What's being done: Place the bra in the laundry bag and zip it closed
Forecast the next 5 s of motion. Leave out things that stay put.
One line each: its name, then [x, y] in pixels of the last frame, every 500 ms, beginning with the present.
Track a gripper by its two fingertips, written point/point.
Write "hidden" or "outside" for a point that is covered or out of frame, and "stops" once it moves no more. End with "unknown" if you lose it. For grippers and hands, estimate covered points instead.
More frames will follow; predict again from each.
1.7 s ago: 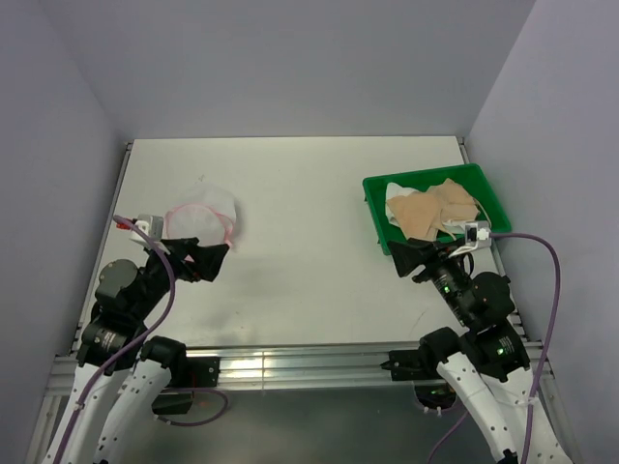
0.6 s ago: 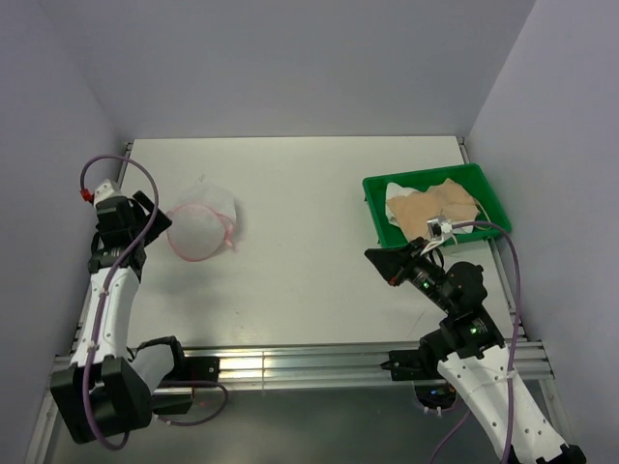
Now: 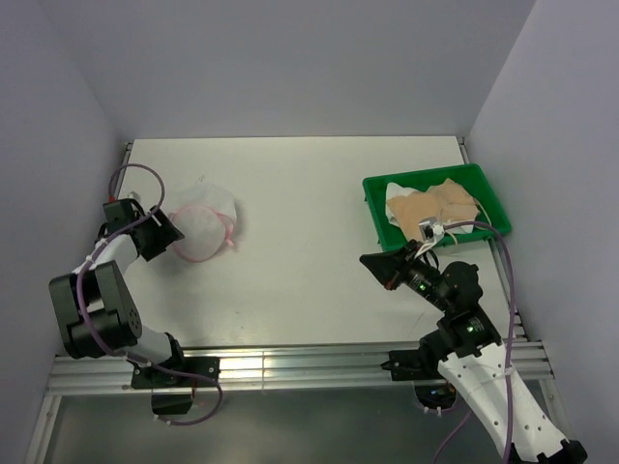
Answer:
pink-trimmed mesh laundry bag: [203, 221] [206, 218] [206, 218] [216, 230] [239, 254] [249, 259] [251, 262] [251, 262] [251, 260] [238, 230] [228, 223]
robot's left gripper: [165, 249]/[182, 236] [178, 241]/[178, 241] [178, 222]/[178, 222] [228, 236]/[228, 236] [285, 261]/[301, 265] [237, 232]/[260, 228] [200, 249]/[227, 244] [210, 249]/[229, 248] [219, 255]/[223, 255] [211, 205]/[211, 205] [200, 193]/[200, 193]
robot's right gripper: [360, 257]/[361, 256] [349, 259]/[349, 259] [319, 263]/[321, 262] [287, 235]/[306, 233] [319, 231]/[341, 233] [314, 262]/[335, 263] [307, 264]/[324, 265] [305, 259]/[317, 260] [312, 252]/[312, 252] [303, 225]/[303, 225] [277, 219]/[277, 219]

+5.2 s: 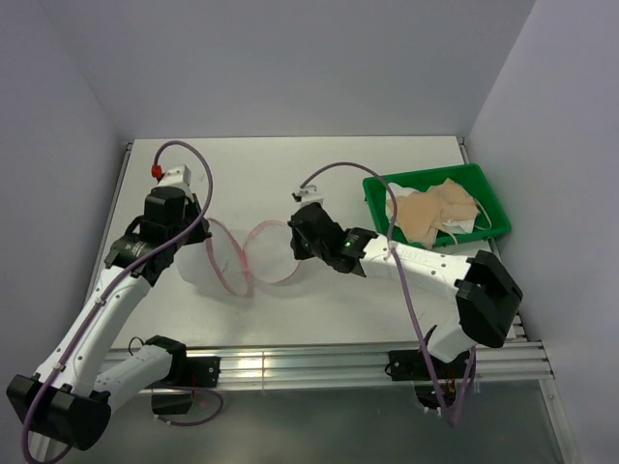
pink-trimmed mesh laundry bag: [237, 257] [248, 263] stops
robot's left gripper: [207, 223]/[207, 223] [217, 227]/[220, 227] [220, 218]/[239, 217] [215, 219]/[234, 221] [218, 223]/[237, 225] [229, 225]/[245, 228] [249, 228]/[264, 234] [242, 236]/[258, 245] [240, 238]/[257, 246] [240, 238]/[256, 246] [250, 240]/[265, 248]
robot's right gripper: [293, 244]/[294, 244] [308, 248]/[331, 245] [388, 216]/[401, 218] [399, 222]/[410, 223] [408, 222]/[408, 222] [419, 191]/[419, 191] [401, 216]/[414, 217] [402, 232]/[413, 231] [400, 228]/[412, 227] [412, 222]/[412, 222] [429, 183]/[429, 183]

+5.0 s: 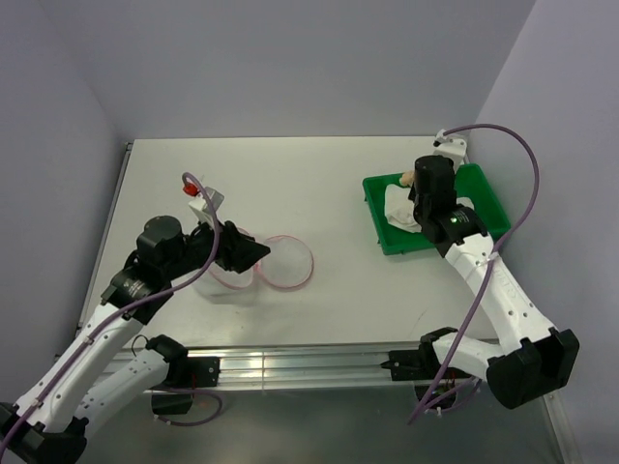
beige bra: [431, 196] [416, 193] [403, 188] [403, 182] [393, 187] [384, 191] [378, 196] [346, 212] [342, 247] [338, 248] [331, 240]
robot's left gripper: [254, 240]/[269, 249] [313, 230]/[330, 242] [352, 176]/[372, 195] [345, 170]/[362, 191] [360, 192]/[371, 216] [375, 174]/[401, 192] [369, 178]/[369, 178] [337, 194]/[338, 194] [340, 230]/[340, 230] [317, 228]/[333, 259] [312, 238]/[328, 264]
robot's right gripper: [428, 182]/[428, 182] [422, 170]/[422, 170] [423, 148]/[423, 148] [405, 132]/[405, 132] [394, 133]/[394, 133] [378, 149]/[378, 149] [380, 153]/[380, 153] [360, 199]/[382, 187] [340, 235]/[352, 205] [337, 212]/[337, 212] [336, 200]/[336, 200]

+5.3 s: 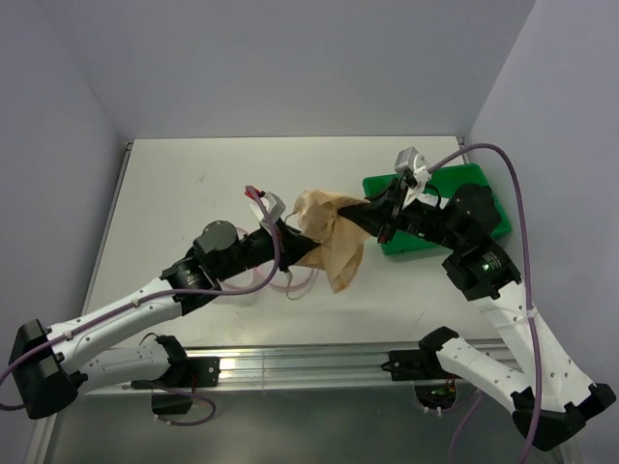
beige bra: [328, 236] [315, 239] [301, 245] [294, 260] [291, 270] [293, 272] [292, 266] [283, 244] [265, 238] [254, 245] [249, 252]
robot's left gripper: [319, 240]/[319, 240] [310, 218]/[310, 218] [297, 221]/[297, 221] [288, 237]/[288, 237] [290, 245]/[290, 245] [285, 245]/[289, 248] [222, 225]/[251, 230] [193, 253]/[221, 245] [204, 258]/[217, 253] [211, 259]/[211, 259] [222, 255]/[222, 255]
robot's right gripper: [340, 208]/[340, 208] [326, 252]/[332, 236] [327, 274]/[341, 239] [302, 244]/[321, 215] [294, 269]/[308, 243] [299, 267]/[301, 264] [302, 260]/[303, 259] [296, 235]/[297, 234] [278, 231]/[279, 231] [263, 240]/[264, 240] [246, 250]/[247, 250]

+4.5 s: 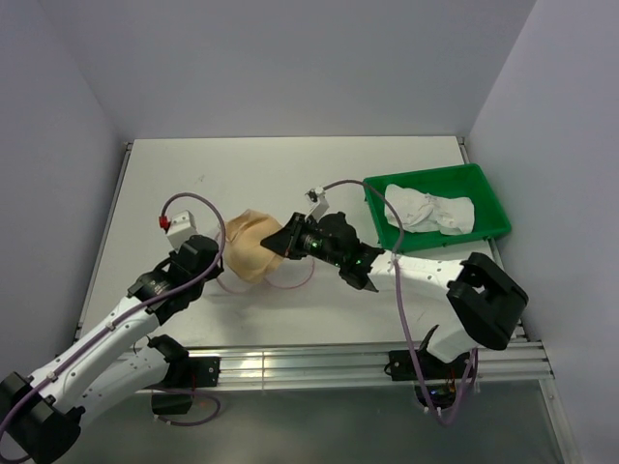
pink-trimmed mesh laundry bag: [247, 262] [252, 261] [257, 262] [258, 265] [259, 267] [259, 267] [260, 265] [271, 222] [261, 234] [257, 252] [261, 264]
beige bra: [253, 246] [249, 253] [245, 263] [243, 269] [243, 271] [243, 272] [245, 271] [261, 242] [247, 247] [240, 261] [243, 270]
robot's left gripper: [211, 259]/[211, 259] [223, 256]/[223, 256] [242, 251]/[242, 251] [233, 257]/[233, 257] [231, 261]/[231, 261] [231, 262]/[231, 262] [232, 263]/[232, 263] [235, 242]/[235, 242] [225, 226]/[225, 226] [218, 244]/[218, 244] [210, 248]/[224, 243]
robot's right gripper: [262, 242]/[263, 242] [245, 250]/[246, 250] [234, 261]/[235, 262] [236, 266]/[260, 261] [305, 229]/[317, 228] [313, 255]/[328, 252] [317, 242]/[317, 242] [329, 175]/[329, 175] [306, 219]/[306, 219] [304, 236]/[304, 236] [312, 241]/[313, 241]

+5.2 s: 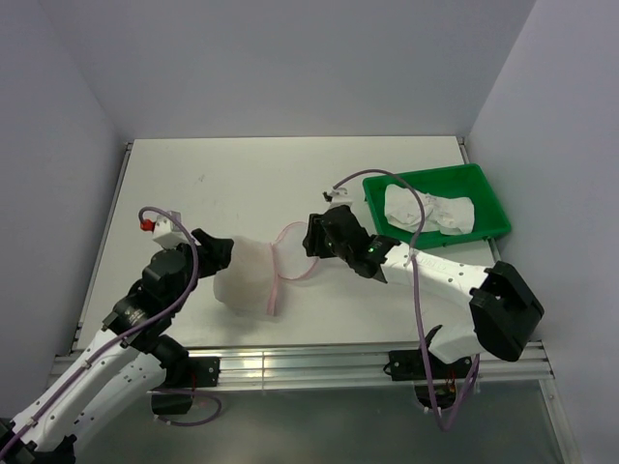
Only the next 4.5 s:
white bra: [428, 210] [428, 210] [428, 210] [430, 210] [424, 206] [385, 187] [390, 197] [330, 202] [332, 208] [323, 219]
robot's left gripper: [213, 246]/[231, 240] [239, 245]/[252, 246] [253, 252]/[264, 256] [258, 252]/[269, 256] [265, 245]/[275, 249] [285, 238]/[302, 245] [331, 229]/[358, 244] [323, 214]/[352, 224] [314, 210]/[335, 215] [313, 218]/[313, 218]
robot's right gripper: [305, 241]/[320, 240] [372, 207]/[387, 210] [384, 210]/[402, 212] [392, 212]/[402, 212] [405, 202]/[405, 202] [412, 161]/[412, 161] [382, 168]/[382, 168] [341, 186]/[341, 186] [337, 191]/[337, 191] [336, 208]/[350, 205]

